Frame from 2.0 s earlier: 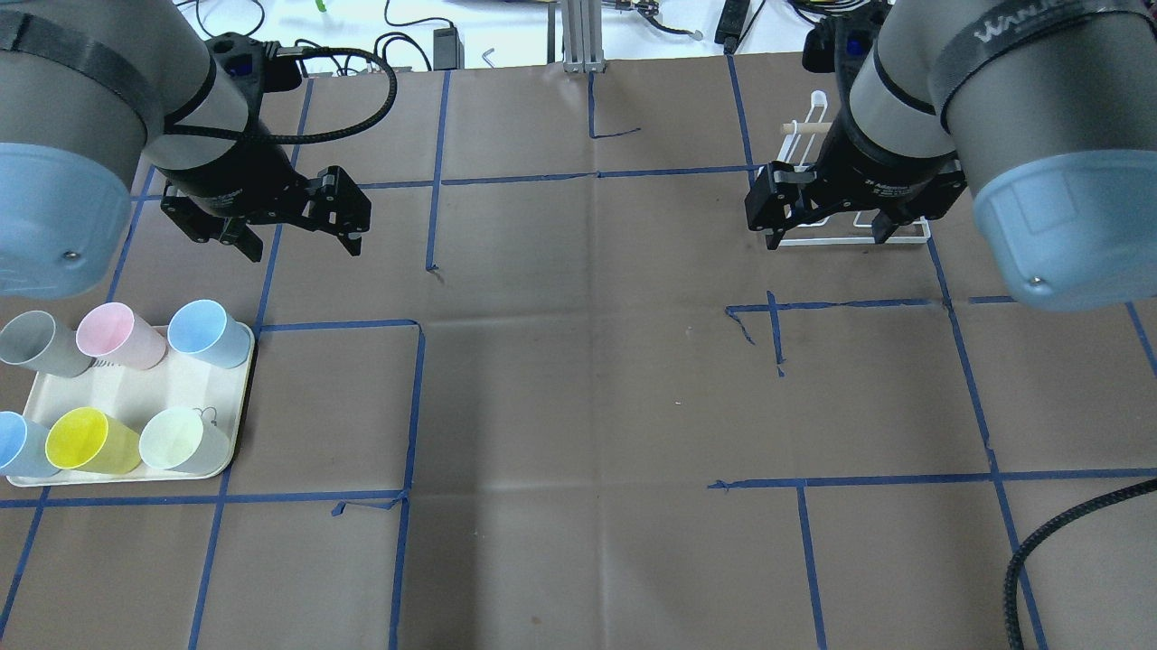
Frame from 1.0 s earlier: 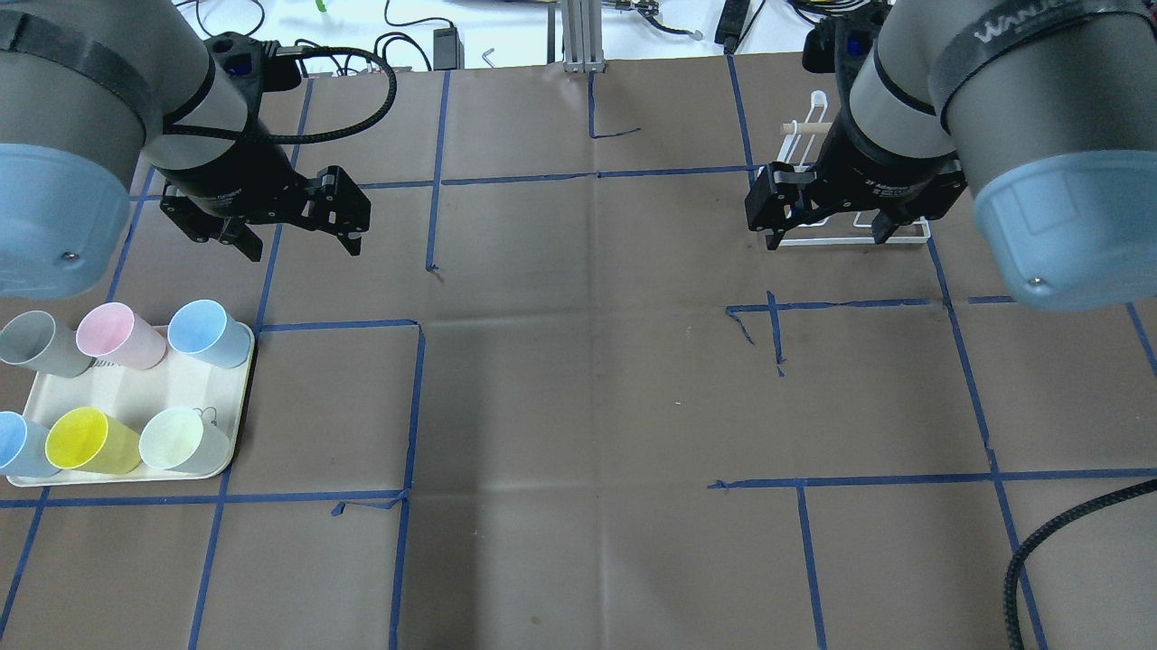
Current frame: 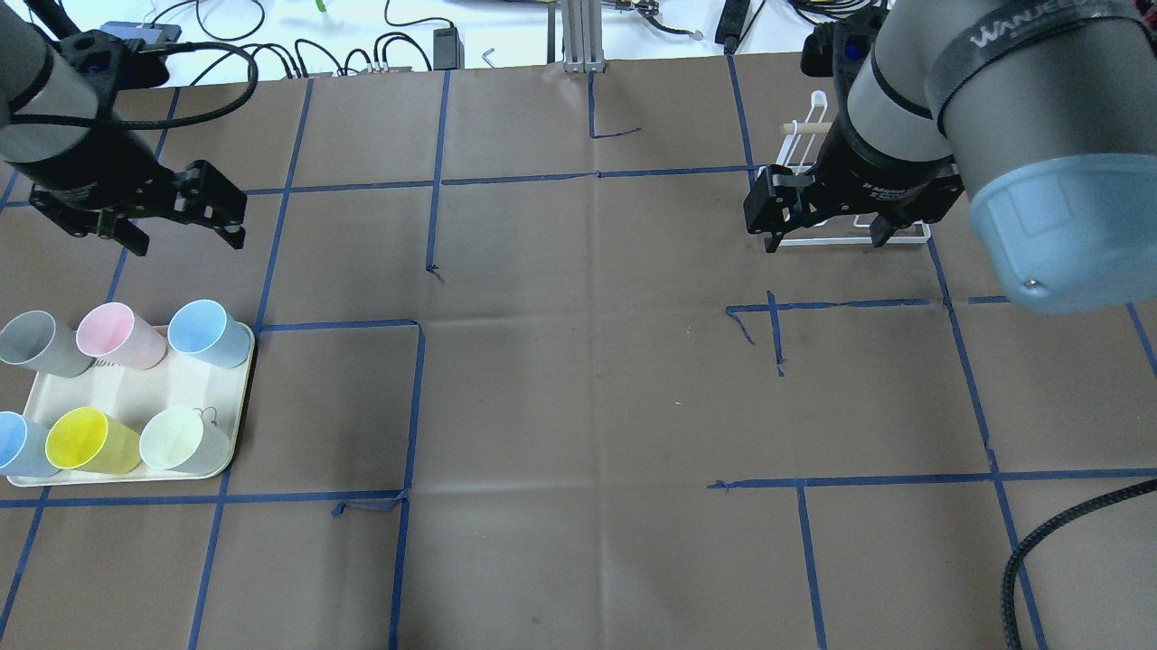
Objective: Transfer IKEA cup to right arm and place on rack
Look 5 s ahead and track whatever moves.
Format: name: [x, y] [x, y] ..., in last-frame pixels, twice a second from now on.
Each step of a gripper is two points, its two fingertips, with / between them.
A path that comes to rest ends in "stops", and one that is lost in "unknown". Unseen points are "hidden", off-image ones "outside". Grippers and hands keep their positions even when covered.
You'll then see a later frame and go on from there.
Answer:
light blue cup: [210, 334] [210, 334] [210, 334] [210, 336] [211, 339] [211, 341] [207, 343] [185, 327] [200, 266] [238, 203] [356, 138]
robot's left gripper: [147, 248]/[236, 241] [68, 257]/[152, 251] [103, 263]/[178, 258] [155, 297]/[223, 292] [192, 336]/[256, 331] [199, 342]/[252, 338] [219, 337]/[230, 336] [205, 318]/[207, 318] [176, 261]/[178, 261] [272, 193]/[274, 193] [406, 126]/[407, 126]
robot's right gripper: [771, 245]/[867, 241] [771, 246]/[867, 242] [768, 247]/[864, 243] [766, 246]/[860, 242] [739, 215]/[825, 222] [677, 184]/[747, 220] [646, 157]/[700, 213] [636, 146]/[671, 215] [636, 140]/[651, 219] [643, 152]/[645, 228] [648, 156]/[648, 231]

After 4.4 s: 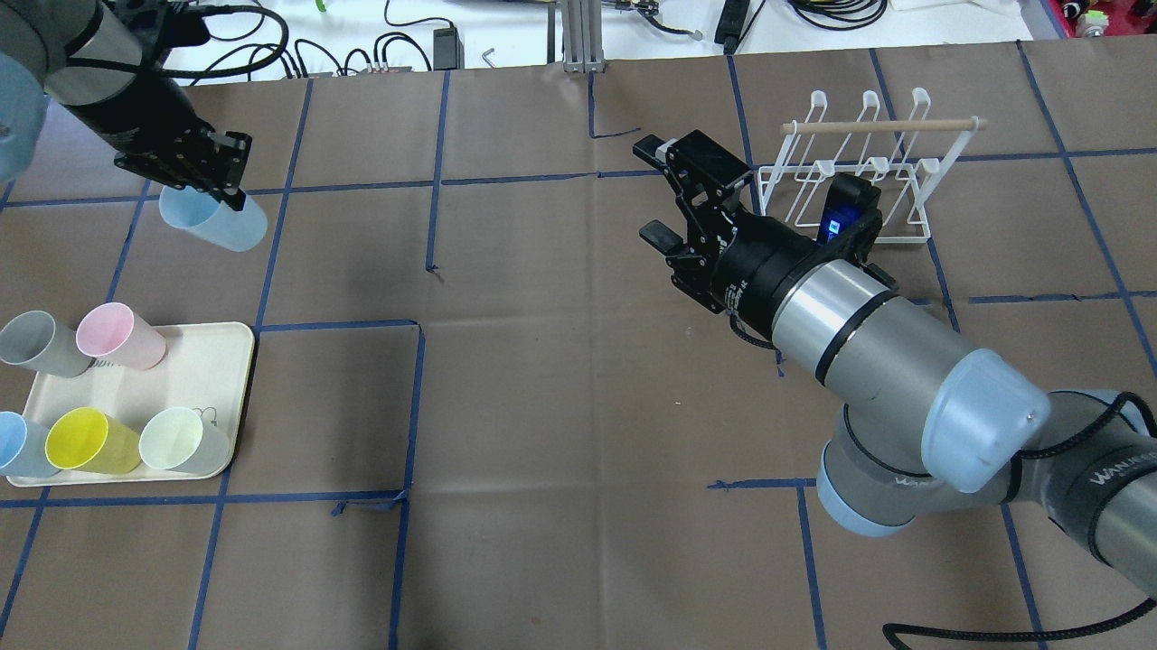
light blue cup: [213, 217] [331, 152] [449, 87] [526, 96] [569, 158] [591, 190] [595, 197] stops
robot's left gripper: [241, 203]/[242, 203] [380, 147]/[381, 146] [483, 73]/[485, 73] [541, 124]/[543, 124] [590, 202]/[591, 203] [599, 220]/[600, 221] stops
robot's right gripper: [642, 146]/[646, 223] [647, 156]/[648, 231] [653, 155]/[642, 235] [653, 161]/[637, 244] [649, 153]/[636, 236] [647, 163]/[636, 244] [643, 167]/[634, 248] [629, 161]/[622, 243] [611, 160]/[607, 242] [604, 161]/[602, 233] [601, 165]/[599, 225]

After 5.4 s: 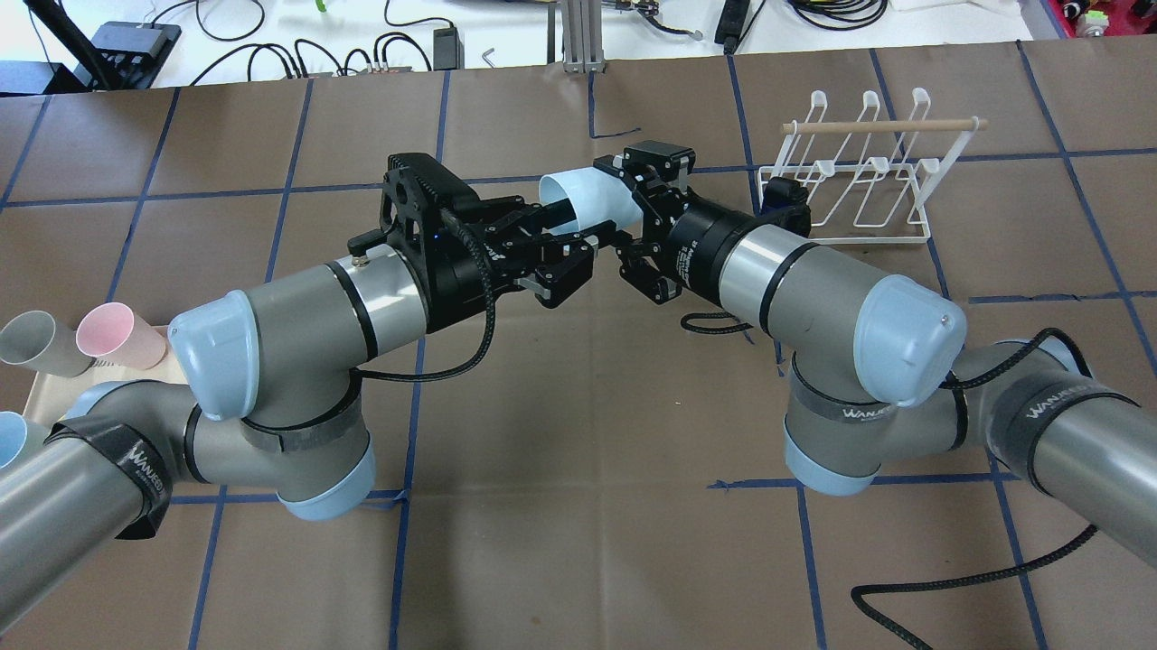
light blue cup: [591, 200] [599, 190] [666, 115] [733, 45] [794, 36] [835, 35] [834, 47] [823, 69] [809, 112] stops
robot's left gripper: [588, 210]/[609, 224] [540, 195]/[599, 230] [433, 169]/[494, 187] [345, 174]/[412, 165] [280, 223]/[361, 209] [232, 258]/[326, 244] [224, 265]/[319, 253] [166, 310]/[259, 300] [88, 373]/[174, 365] [94, 391]/[174, 391] [139, 427]/[212, 430]
robot's right gripper: [600, 165]/[599, 225] [603, 157]/[601, 217] [647, 78]/[654, 134] [739, 1]/[765, 43] outside/[858, 6] [824, 6]/[874, 9] [817, 26]/[866, 28] [803, 49]/[851, 51] [798, 58]/[851, 61] [797, 44]/[864, 47] outside

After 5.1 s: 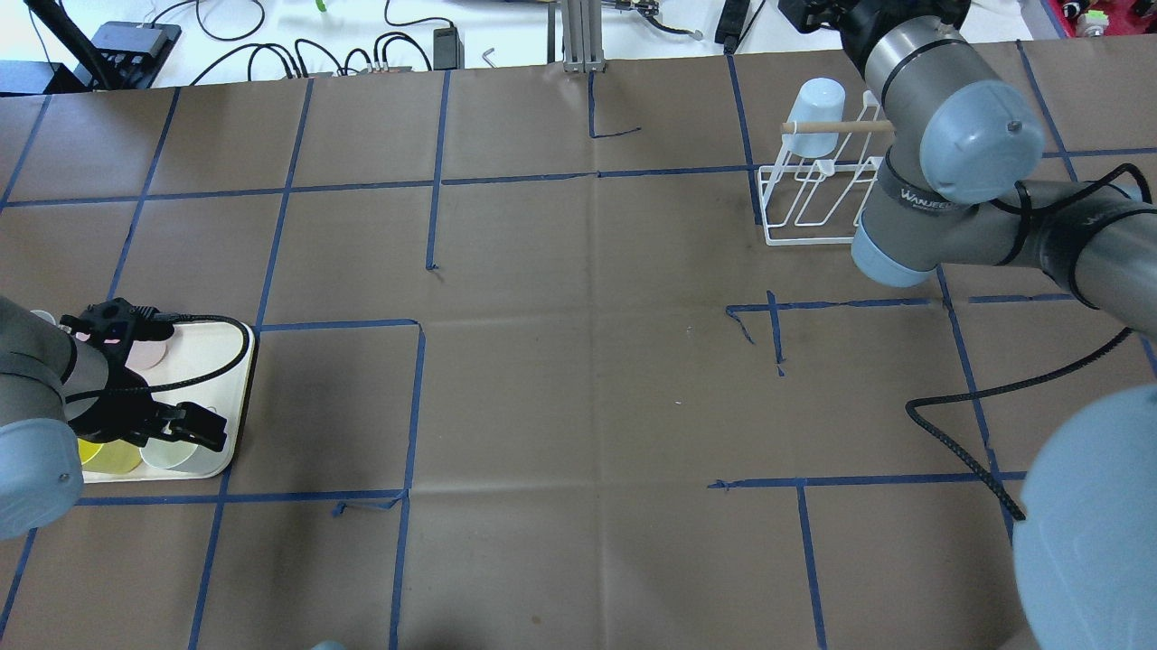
pale white cup: [184, 441] [183, 442] [181, 444] [165, 428] [135, 364] [167, 249] [295, 172] [403, 117] [459, 107] [497, 124] [537, 137]
robot's left gripper: [147, 436]/[218, 440] [163, 442]/[230, 447] [165, 441]/[227, 445] [192, 433]/[197, 433] [153, 360]/[155, 360] [169, 237]/[171, 237] [317, 157]/[319, 157] [423, 92]/[425, 92] [473, 100]/[475, 100] [494, 136]/[496, 137] [551, 159]/[553, 159]
robot's right gripper: outside outside [723, 2]/[788, 34] [678, 62]/[721, 113] [671, 100]/[694, 167] [686, 94]/[687, 173] [693, 84]/[687, 165] [694, 82]/[687, 163] [694, 83]/[687, 164] [694, 89]/[688, 169] [699, 101]/[692, 179]

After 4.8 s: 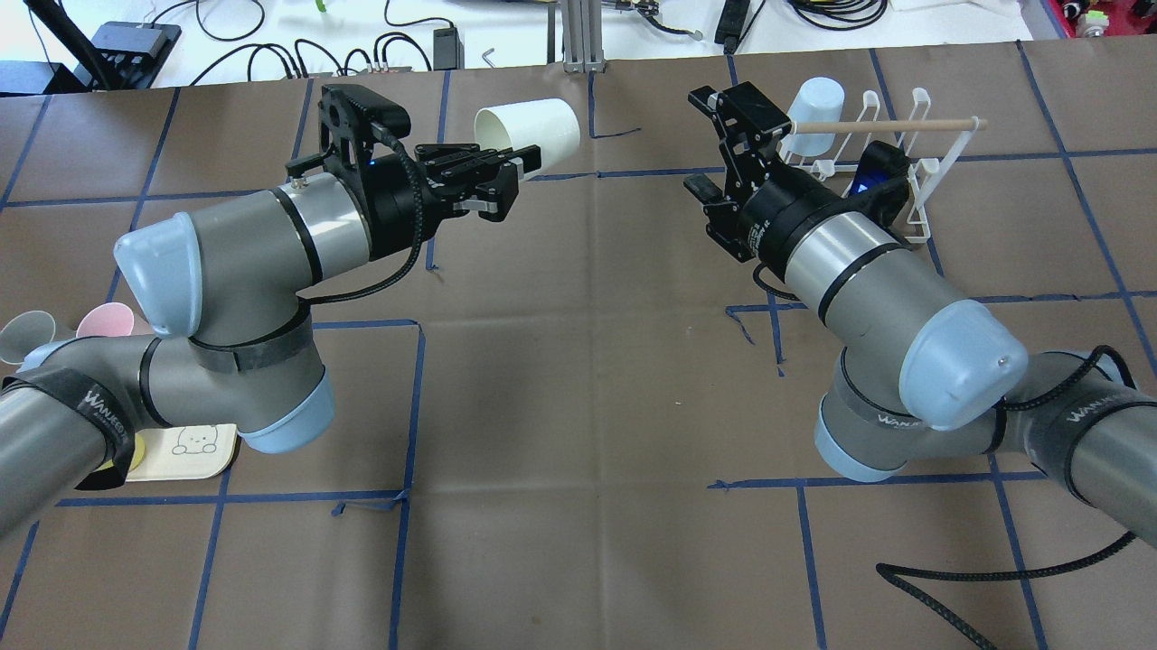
pale white cup: [528, 135] [551, 141] [552, 141] [553, 141] [553, 141] [553, 141] [552, 141] [551, 141] stops
robot's left gripper: [535, 153]/[537, 153] [561, 162]/[562, 163] [562, 162]/[563, 163] [562, 162]/[563, 163] [562, 162]/[563, 163] [562, 162]/[564, 163] [563, 163]/[564, 164] [563, 162]/[564, 163] [563, 161]/[564, 162] [554, 155]/[571, 164] [517, 146]/[573, 171]
robot's right gripper: [697, 96]/[691, 175] [701, 107]/[691, 185] [676, 123]/[669, 202] [636, 130]/[635, 210] [611, 119]/[611, 201] [590, 103]/[592, 186] [572, 89]/[576, 172] [562, 95]/[567, 174] [553, 104]/[558, 163] stops

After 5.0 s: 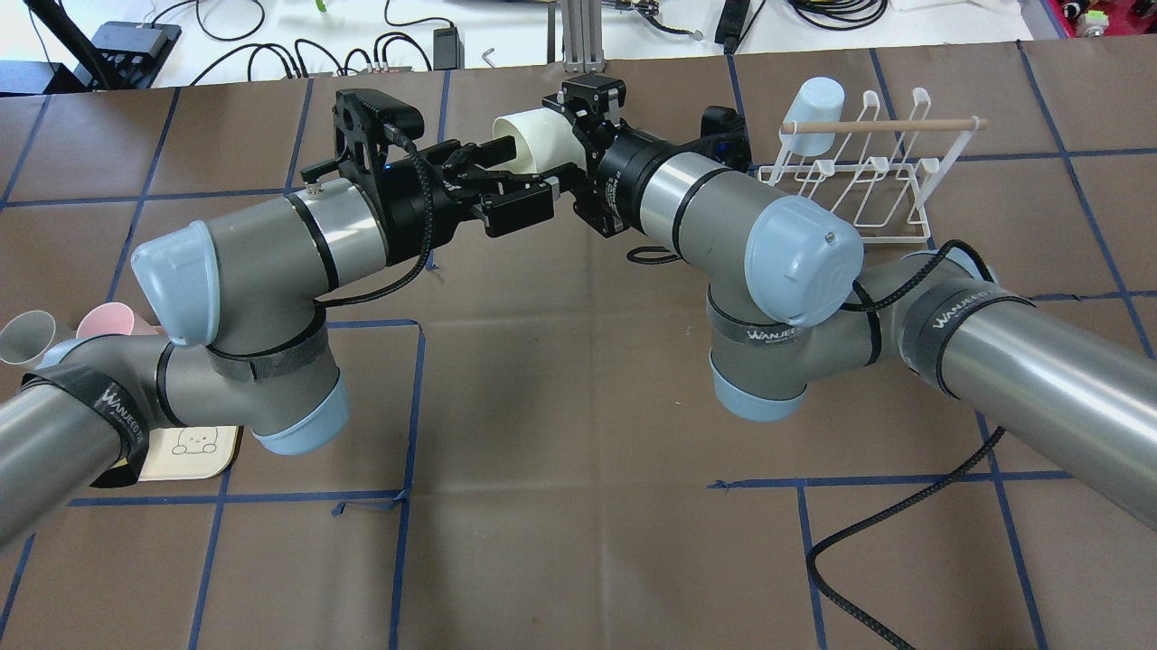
pale white cup: [542, 143] [547, 144] [617, 90] [710, 50] [808, 27] [897, 22] [938, 31] [950, 44] [936, 55] [919, 74] [912, 112]
robot's left gripper: [518, 146]/[574, 171] [445, 126]/[500, 143] [365, 125]/[419, 123] [319, 156]/[383, 140] [265, 216]/[347, 202] [245, 257]/[339, 245] [252, 258]/[345, 246] [252, 245]/[343, 232] stops
robot's right gripper: [551, 103]/[556, 163] [554, 102]/[559, 161] [624, 47]/[622, 109] outside/[732, 57] outside/[842, 8] outside outside [935, 23]/[985, 23] [927, 28]/[977, 28] [899, 57]/[949, 57] [891, 75]/[952, 75]

